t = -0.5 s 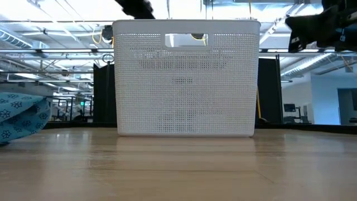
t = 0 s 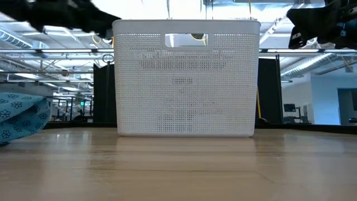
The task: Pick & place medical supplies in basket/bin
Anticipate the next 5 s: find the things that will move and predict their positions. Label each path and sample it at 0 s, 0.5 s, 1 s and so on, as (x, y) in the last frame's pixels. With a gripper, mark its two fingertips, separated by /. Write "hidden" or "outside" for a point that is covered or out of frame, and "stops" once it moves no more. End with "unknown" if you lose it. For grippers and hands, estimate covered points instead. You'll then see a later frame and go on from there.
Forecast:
robot's left gripper: (125, 18)/(125, 18) (86, 9)/(86, 9) (87, 38)/(87, 38) (88, 42)/(88, 42) (92, 50)/(92, 50) (92, 57)/(91, 56) stops
robot's right gripper: (289, 34)/(289, 34) (289, 28)/(289, 28) (284, 42)/(284, 42) (283, 41)/(283, 41) (278, 44)/(278, 44) (281, 64)/(281, 64) (296, 33)/(296, 33) (287, 36)/(287, 36) stops

